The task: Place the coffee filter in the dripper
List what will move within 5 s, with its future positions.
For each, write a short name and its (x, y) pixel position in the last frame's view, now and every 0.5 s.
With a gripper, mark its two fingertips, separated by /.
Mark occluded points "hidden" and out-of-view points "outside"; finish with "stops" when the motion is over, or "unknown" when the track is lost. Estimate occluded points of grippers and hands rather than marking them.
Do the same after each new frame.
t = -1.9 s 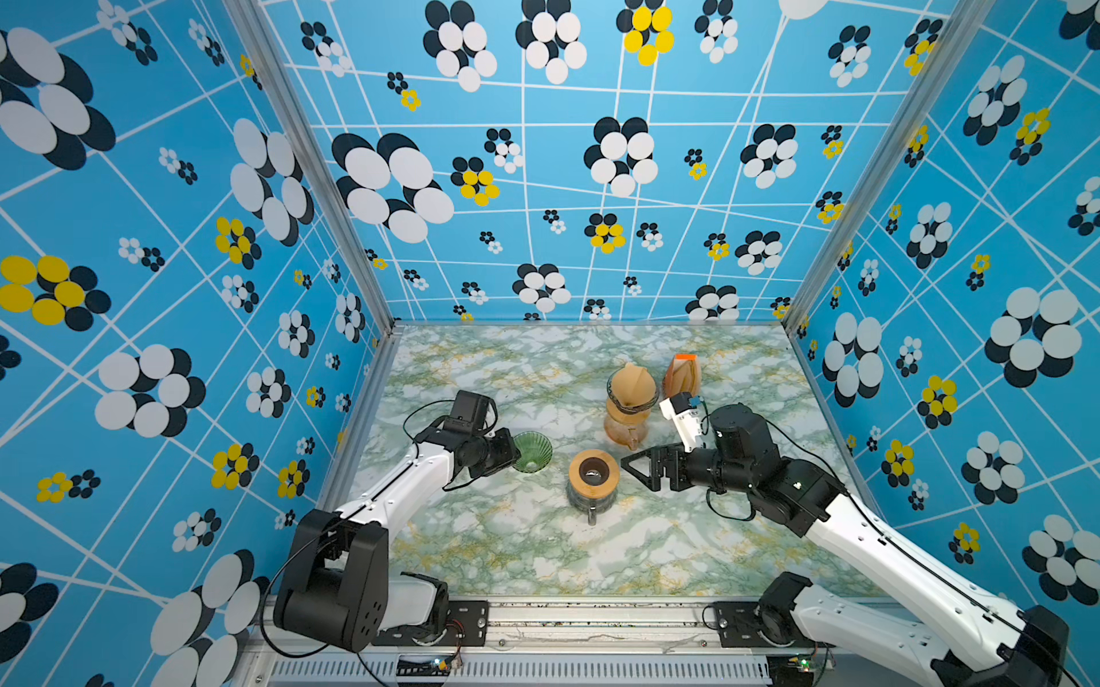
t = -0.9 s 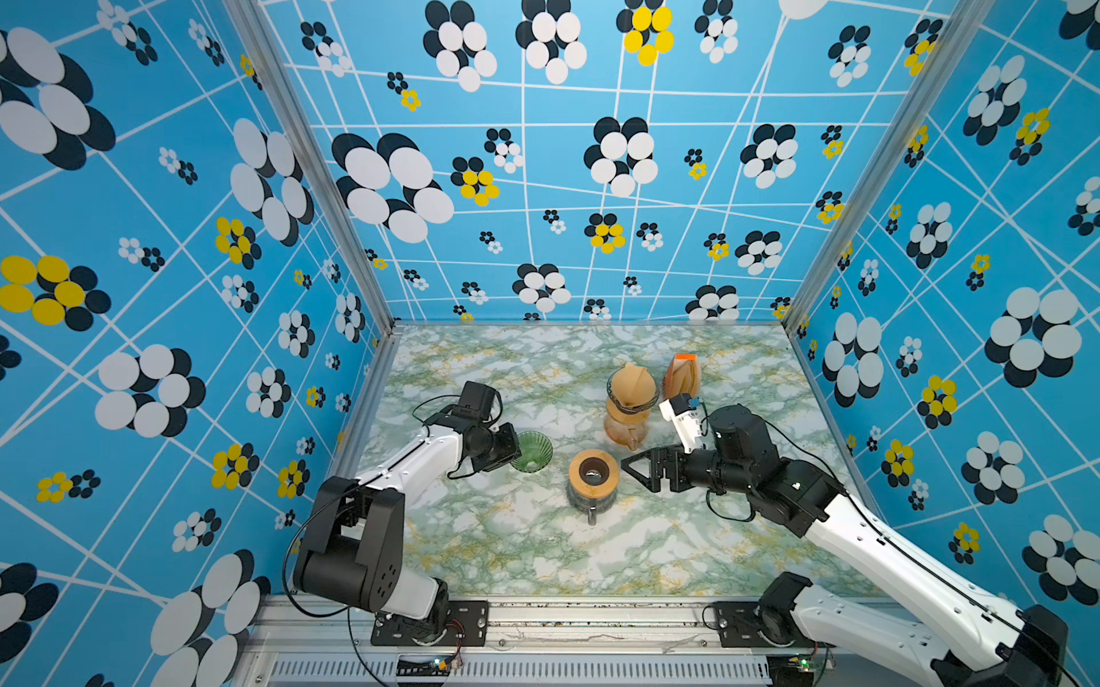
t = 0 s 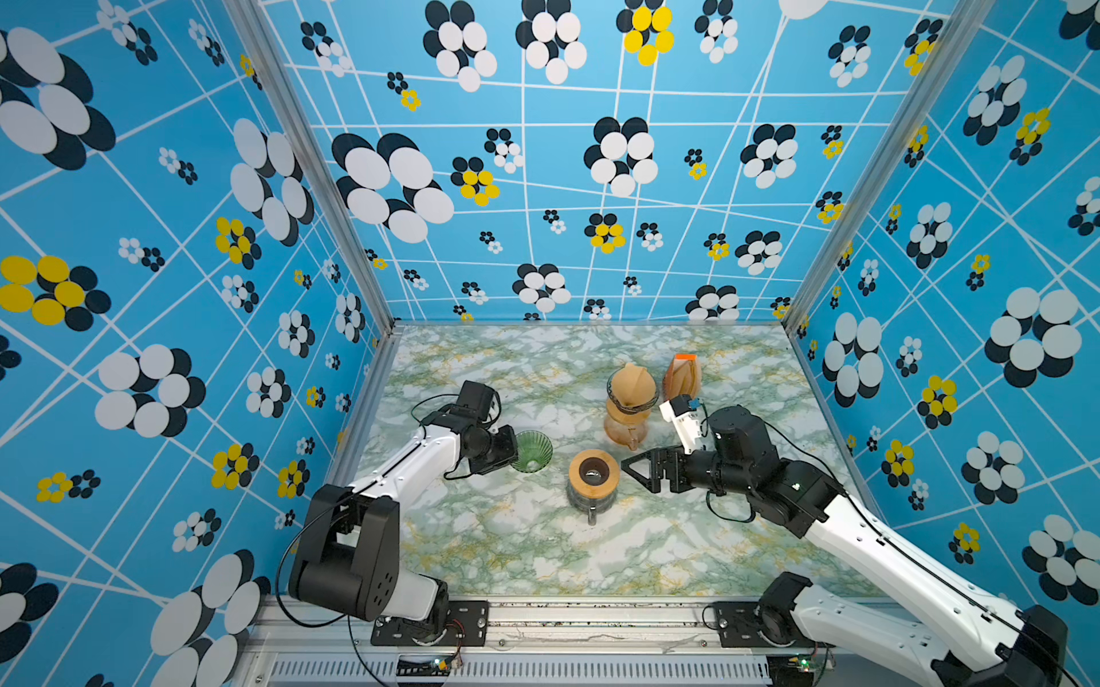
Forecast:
green ribbed glass dripper: (531, 452) (540, 440) (568, 444) (592, 452) (601, 454) (603, 452) (603, 454) (600, 457) stops
robot's left gripper: (514, 459)/(517, 458) (519, 447)/(522, 446) (553, 443)/(556, 443) (574, 449)/(578, 449) (580, 454)/(584, 454) (583, 450)/(587, 450) (582, 450)/(586, 450) (579, 455)/(583, 455) stops
robot's right gripper: (623, 465)/(652, 459) (634, 473)/(663, 467) (651, 486)/(684, 476) (661, 486)/(694, 475) stops

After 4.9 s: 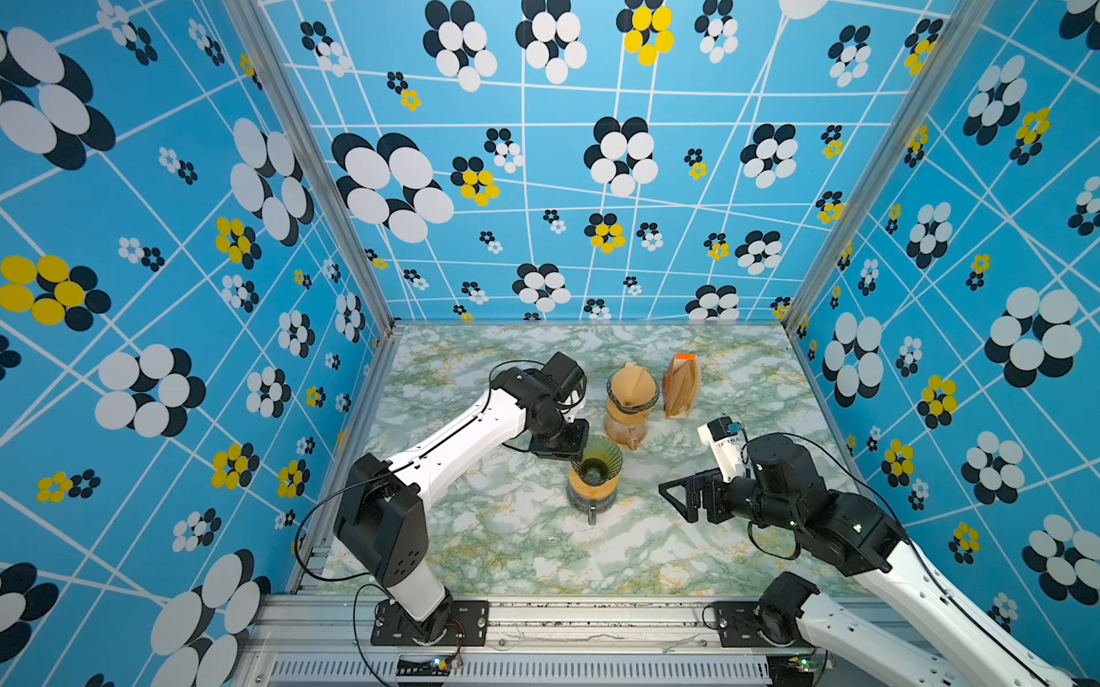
robot's left gripper: (578, 459)/(582, 459) (579, 459)/(583, 460) (576, 460)/(585, 461) (570, 450)/(585, 451) (578, 412)/(597, 416) (575, 404)/(607, 418) (581, 409)/(614, 430) (562, 404)/(601, 423) stops
robot's right gripper: (660, 489)/(695, 479) (660, 489)/(695, 479) (660, 489)/(695, 479) (665, 480)/(703, 474) (683, 432)/(717, 434) (687, 399)/(697, 400) (683, 383)/(692, 386) (682, 376)/(690, 379) (678, 379)/(685, 381) stops

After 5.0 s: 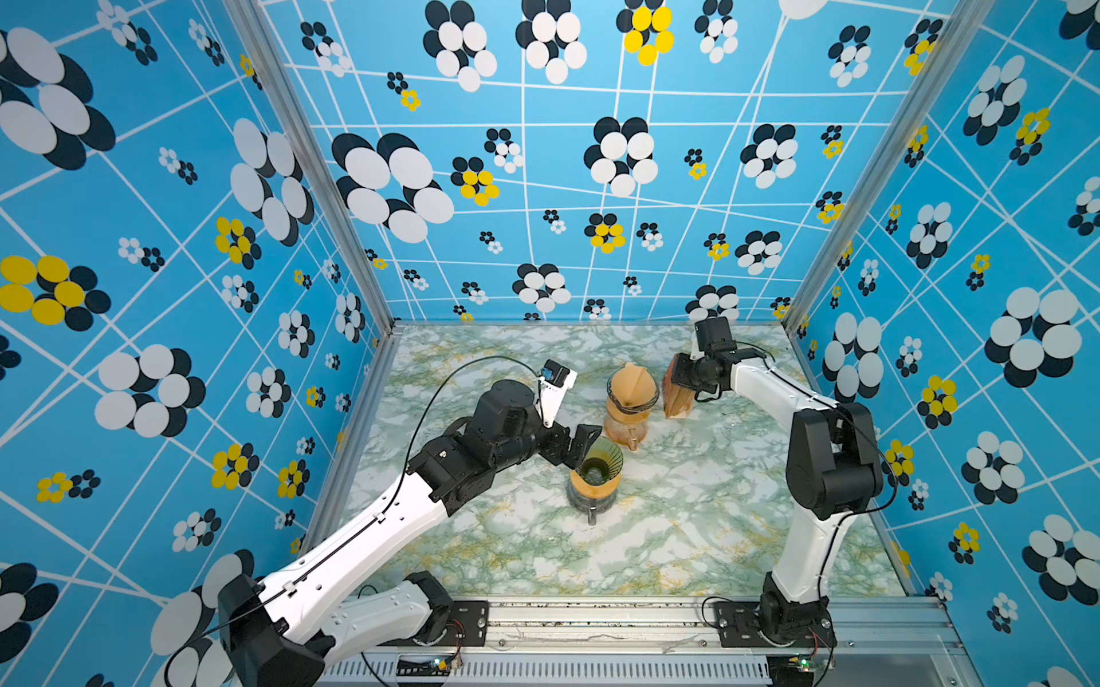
brown paper coffee filter: (681, 388) (681, 388) (686, 390) (705, 401) (686, 407) (648, 429) (626, 445) (614, 447) (603, 450) stops
robot's left gripper: (560, 404)/(600, 430) (560, 405)/(600, 431) (557, 405)/(598, 429) (550, 402)/(592, 427) (542, 402)/(584, 434) (516, 442)/(556, 476) (501, 464)/(543, 492) (501, 465)/(544, 486) (500, 464)/(543, 487) (509, 466)/(551, 485) (524, 461)/(566, 477)
robot's right gripper: (675, 376)/(679, 377) (676, 378)/(677, 378) (686, 374)/(687, 374) (707, 381)/(708, 381) (677, 394)/(678, 394) (627, 423)/(628, 423) (609, 438)/(610, 437) (595, 440)/(596, 439) (593, 443)/(598, 438) (594, 444)/(601, 438) (616, 431)/(617, 430)

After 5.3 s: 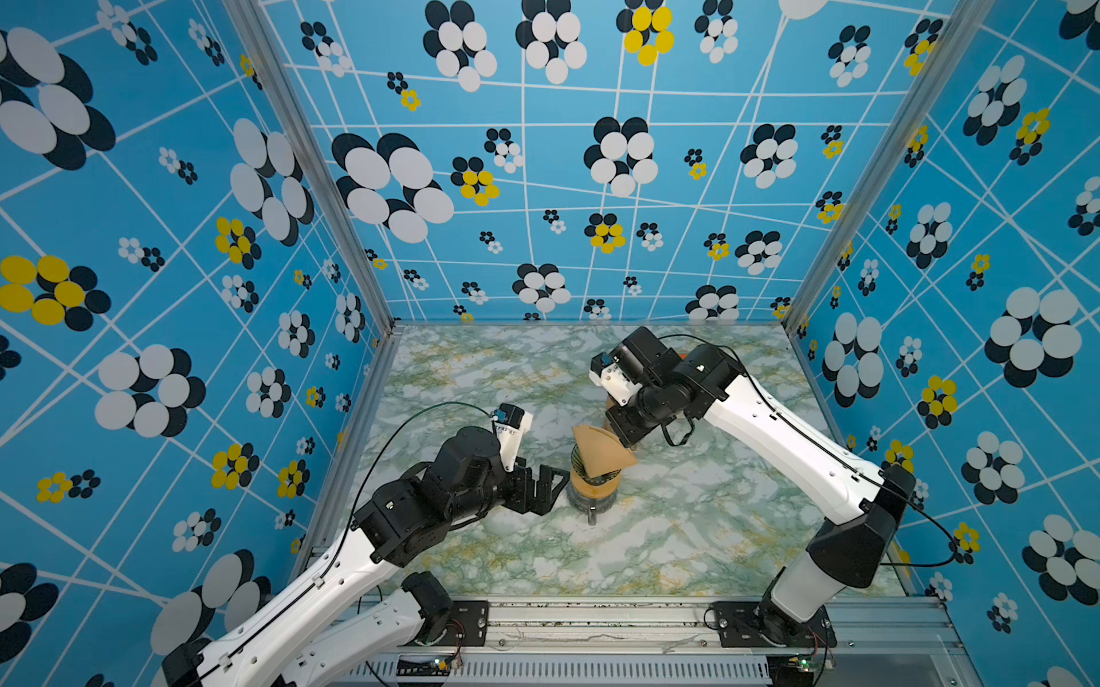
robot's right gripper: (615, 429)/(615, 428) (607, 437)/(608, 436) (597, 449)/(600, 446) (593, 455)/(600, 449) (589, 460)/(596, 454) (586, 465)/(595, 456) (584, 468)/(594, 459) (583, 471)/(593, 463) (588, 466)/(596, 459) (591, 468)/(598, 462) (595, 473)/(602, 467)

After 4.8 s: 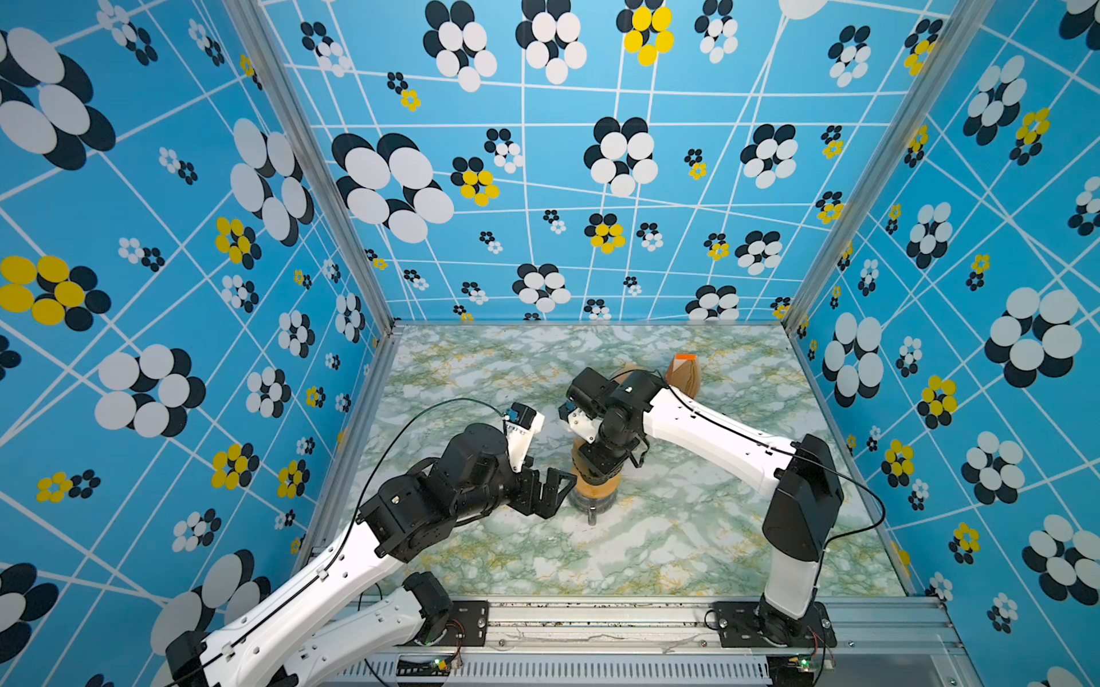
robot's left gripper: (534, 462)/(575, 480) (535, 461)/(576, 480) (534, 458)/(576, 475) (545, 450)/(583, 461) (552, 451)/(578, 458) (564, 453)/(584, 456) stops
robot's right gripper: (593, 473)/(600, 467) (590, 466)/(597, 460) (592, 454)/(599, 448) (633, 446)/(641, 443) (624, 448)/(633, 447) (620, 448)/(627, 447) (615, 448)/(629, 446) (606, 462)/(626, 458) stops

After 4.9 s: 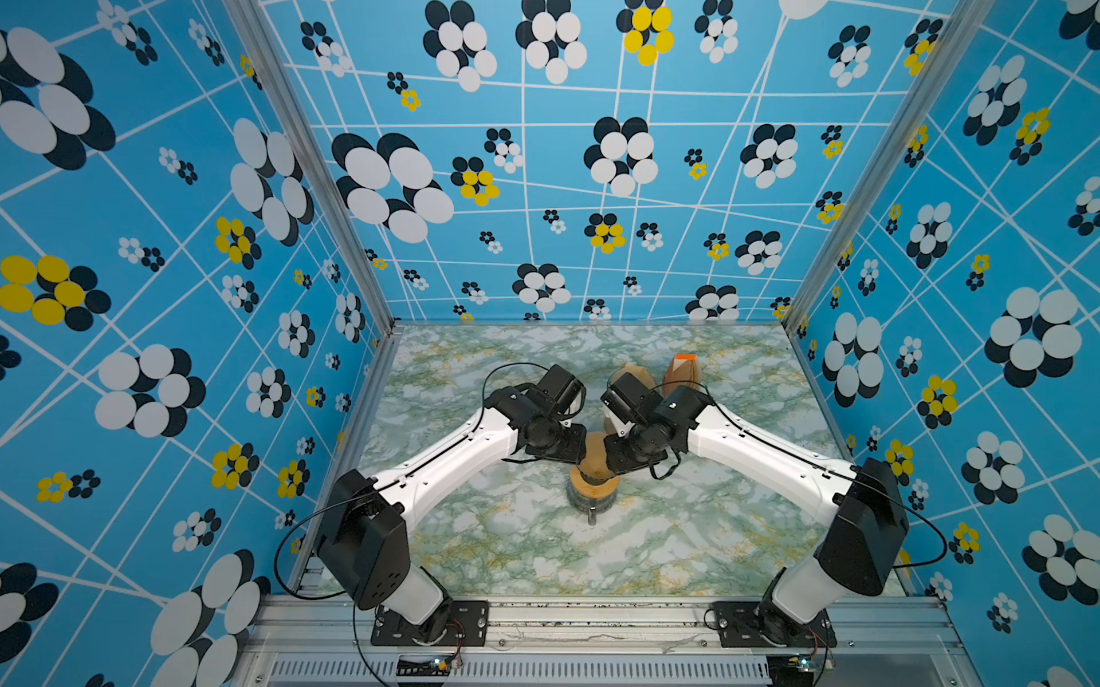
robot's left gripper: (563, 452)/(585, 455) (562, 454)/(583, 457) (564, 451)/(586, 454) (568, 459)/(584, 461) (568, 459)/(585, 461) (567, 461)/(585, 463) (566, 461)/(586, 463) (562, 453)/(586, 455) (553, 435)/(581, 442) (522, 434)/(566, 448) (469, 416)/(515, 415)
robot's right gripper: (608, 465)/(626, 460) (607, 461)/(625, 456) (610, 453)/(625, 450) (613, 458)/(622, 456) (613, 458)/(623, 456) (613, 460)/(623, 457) (610, 454)/(625, 451) (621, 433)/(641, 429) (633, 430)/(656, 423) (637, 448)/(678, 433) (664, 445)/(710, 433)

